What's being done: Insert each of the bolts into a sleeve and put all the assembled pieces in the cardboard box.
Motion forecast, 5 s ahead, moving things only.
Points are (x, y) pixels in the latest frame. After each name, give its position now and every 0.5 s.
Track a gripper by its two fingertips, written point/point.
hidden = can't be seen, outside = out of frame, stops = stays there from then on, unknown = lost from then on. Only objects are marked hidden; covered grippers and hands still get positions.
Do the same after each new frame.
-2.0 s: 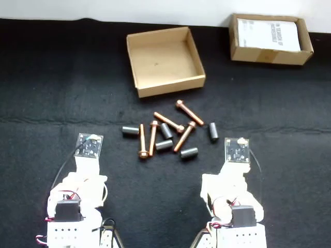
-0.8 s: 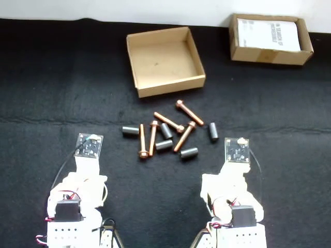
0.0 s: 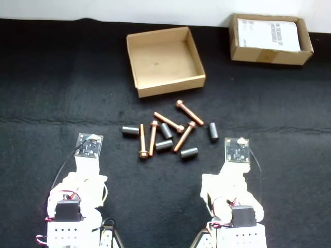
dark metal sleeve: (213, 131) (213, 131) (213, 131) (213, 131) hidden hidden hidden hidden (213, 133) (211, 137) (203, 143)
left gripper: (92, 178)/(96, 179) (92, 178)/(96, 179) (92, 178)/(96, 179) (96, 178)/(100, 179) (88, 166)/(93, 166) (85, 157)/(90, 156) (97, 153)/(103, 151) (110, 146)/(118, 144) (118, 141)/(127, 139) stops
right gripper: (211, 178)/(215, 178) (206, 156)/(210, 156) (210, 145)/(215, 145) (220, 167)/(224, 167) (213, 154)/(219, 153) (208, 145)/(216, 143) (208, 141)/(220, 139) (208, 136)/(221, 133) (208, 133)/(221, 131) (209, 135)/(220, 133) (212, 133)/(219, 132)

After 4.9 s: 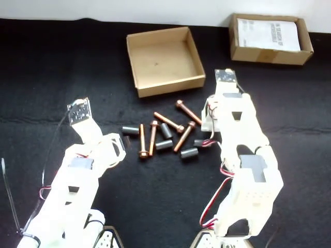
dark metal sleeve: (203, 143) (203, 143) (203, 143) (203, 143) (203, 143) hidden hidden hidden (241, 106) (241, 123) (237, 131)
left gripper: (117, 141)/(128, 137) (117, 141)/(128, 137) (117, 141)/(128, 138) (117, 142)/(128, 139) (117, 142)/(128, 139) (117, 142)/(128, 139) (117, 142)/(128, 139) (117, 142)/(128, 139) (117, 142)/(128, 139) (116, 141)/(127, 138) (128, 127)/(139, 124)
right gripper: (212, 134)/(218, 133) (212, 129)/(221, 128) (206, 132)/(217, 134) (201, 135)/(212, 140) (197, 138)/(209, 145) (200, 138)/(209, 145) (203, 134)/(212, 139) (225, 99)/(235, 105) (231, 97)/(246, 103) (231, 121)/(247, 125) (230, 129)/(244, 132)

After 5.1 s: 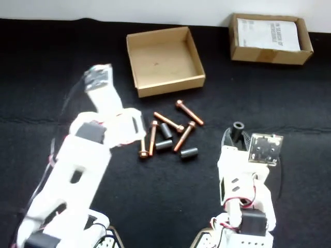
dark metal sleeve: (236, 132) (232, 137) (232, 137) (232, 137) (232, 137) (232, 137) (233, 132) (222, 130) (218, 129) stops
copper bolt: (189, 112) (189, 112) (189, 112) (191, 110) (191, 113) (190, 120) (193, 110) (203, 102) (195, 73) (175, 67) (145, 102)
copper bolt: (185, 136) (185, 136) (185, 136) (185, 136) (183, 138) (178, 144) stops
left gripper: (131, 124)/(143, 121) (156, 118)/(168, 114) (177, 112)/(188, 105) (182, 112)/(192, 104) (186, 110)/(192, 107) (187, 113)/(193, 112) (190, 100)/(197, 101) (200, 88)/(208, 89) (190, 61)/(203, 65) (169, 55)/(185, 62) (138, 89)/(154, 97)
right gripper: (229, 129)/(243, 132) (224, 135)/(238, 138) (224, 135)/(238, 138) (224, 135)/(238, 138) (224, 135)/(238, 138) (224, 135)/(238, 138) (226, 130)/(240, 133) (214, 128)/(229, 130) (210, 128)/(225, 129) stops

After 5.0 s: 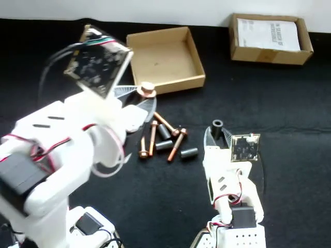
dark metal sleeve: (217, 130) (217, 130) (217, 130) hidden hidden (206, 123) (206, 124) (206, 124) (208, 121) (211, 97) (206, 57)
copper bolt: (145, 102) (178, 99) (199, 98) (205, 101) (210, 104) (207, 117) (206, 123) (206, 123) (208, 120) (211, 96) (206, 56)
left gripper: (138, 89)/(154, 97) (172, 88)/(186, 94) (195, 88)/(207, 93) (200, 90)/(212, 96) (206, 93)/(217, 99) (201, 107)/(214, 112) (198, 113)/(224, 125) (158, 102)/(190, 112) (101, 99)/(111, 101) (81, 111)/(84, 112) (81, 122)/(84, 123)
right gripper: (209, 128)/(223, 129) (209, 128)/(223, 129) (207, 128)/(222, 129) (204, 126)/(218, 127) (200, 125)/(215, 126) (199, 125)/(213, 126) (199, 123)/(213, 123) (198, 122)/(213, 122) (200, 118)/(215, 118) (203, 94)/(219, 94) (198, 56)/(214, 56)

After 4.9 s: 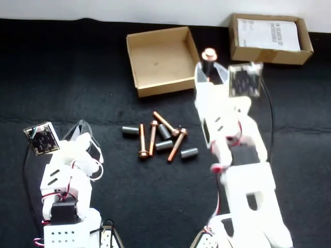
dark metal sleeve: (208, 65) (199, 26) (187, 26) (183, 53) hidden hidden hidden (190, 69) stops
copper bolt: (208, 64) (199, 25) (187, 25) (183, 52) hidden hidden (190, 67) stops
left gripper: (81, 121)/(84, 121) (81, 127)/(85, 128) (83, 134)/(87, 135) stops
right gripper: (200, 64)/(216, 64) (190, 28)/(205, 28) (180, 28)/(193, 28) (179, 56)/(190, 55) (182, 62)/(197, 60) (184, 61)/(200, 59) (189, 74)/(206, 71) (194, 116)/(206, 107) (190, 150)/(197, 136) (185, 161)/(188, 146) (185, 159)/(186, 145)

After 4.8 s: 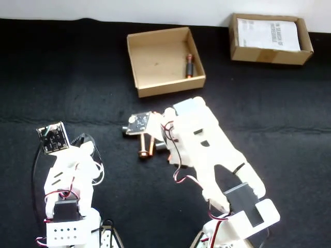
dark metal sleeve: hidden hidden hidden hidden hidden hidden (253, 24) (265, 54) (284, 105) (294, 146) (266, 149)
left gripper: (83, 134)/(87, 135) (83, 134)/(87, 135) (83, 134)/(87, 135) (83, 134)/(87, 135) (83, 134)/(87, 135) (83, 134)/(87, 135) (83, 137)/(88, 138) (87, 138)/(91, 138) (93, 136)/(97, 136) (104, 135)/(109, 135) (141, 137)/(145, 138)
right gripper: (184, 159)/(186, 144) (186, 159)/(187, 145) (188, 160)/(187, 146) (190, 157)/(189, 146) (193, 140)/(194, 131) (203, 98)/(210, 91) (229, 47)/(245, 46) (254, 55)/(276, 58) (273, 100)/(298, 105) (282, 137)/(309, 144) (256, 142)/(276, 147)

